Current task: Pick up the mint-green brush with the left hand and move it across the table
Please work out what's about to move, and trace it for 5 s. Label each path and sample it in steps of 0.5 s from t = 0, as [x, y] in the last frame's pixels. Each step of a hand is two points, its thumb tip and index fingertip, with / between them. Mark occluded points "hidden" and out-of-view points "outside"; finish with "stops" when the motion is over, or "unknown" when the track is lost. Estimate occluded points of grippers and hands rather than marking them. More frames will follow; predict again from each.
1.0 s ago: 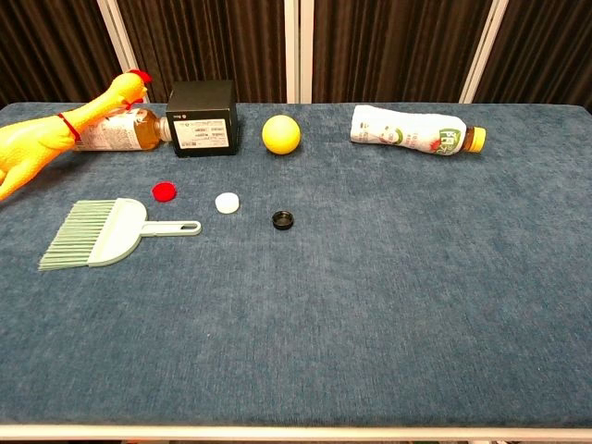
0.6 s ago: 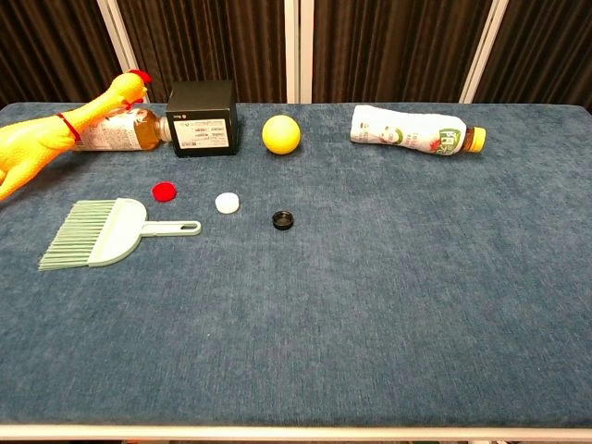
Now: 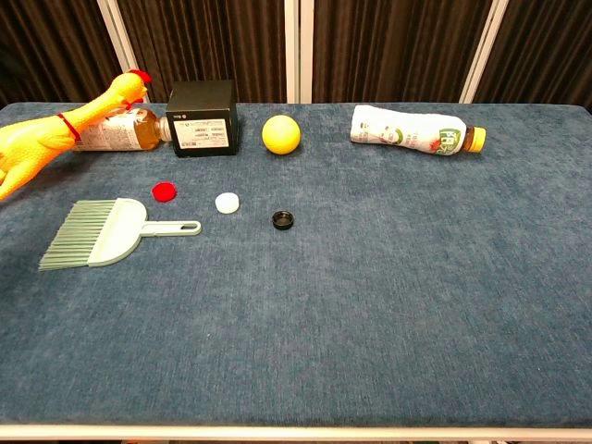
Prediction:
mint-green brush: [111, 232] [111, 232] [111, 232] [111, 232] [110, 237] [103, 242] [103, 193] [125, 170] [179, 177] [247, 180] [290, 186]
white bottle cap: [227, 203] [227, 203] [227, 203] [227, 203] [227, 203] [227, 203] [227, 203] [227, 203] [227, 203] [240, 208] [278, 221]
black bottle cap: [283, 220] [283, 220] [283, 220] [283, 220] [283, 220] [283, 220] [283, 220] [283, 220] [283, 220] [283, 220] [300, 224]
left robot hand: outside [134, 217]/[160, 173] [163, 247]/[184, 209] [160, 246]/[179, 212] [163, 243]/[179, 219] [156, 234]/[170, 210] [152, 174]/[162, 150] [165, 144]/[169, 121] [215, 152]/[218, 130] [286, 152]/[290, 129] [332, 158]/[339, 133]

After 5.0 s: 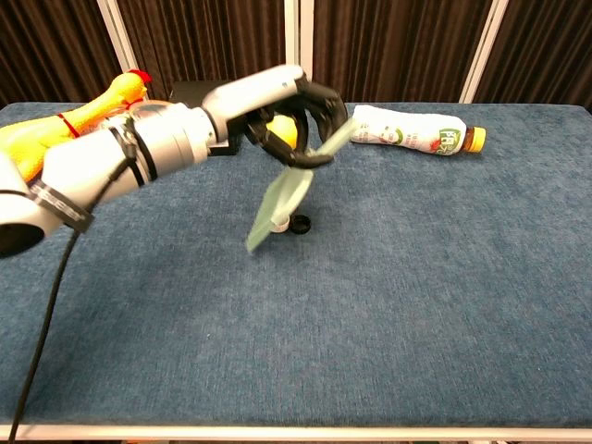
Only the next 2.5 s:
mint-green brush: [290, 186] [261, 178] [314, 201] [252, 166] [164, 204] [155, 223]
red bottle cap: hidden [286, 203] hidden [309, 211] stops
white bottle cap: [278, 221] [278, 221] hidden [301, 229] stops
black bottle cap: [300, 224] [300, 224] [316, 227] [322, 226] stops
left robot hand: [332, 158]/[339, 133] [301, 148]/[305, 125] [358, 176]/[366, 151] [290, 143]/[298, 118] [212, 189]/[224, 164] [134, 173]/[152, 109]

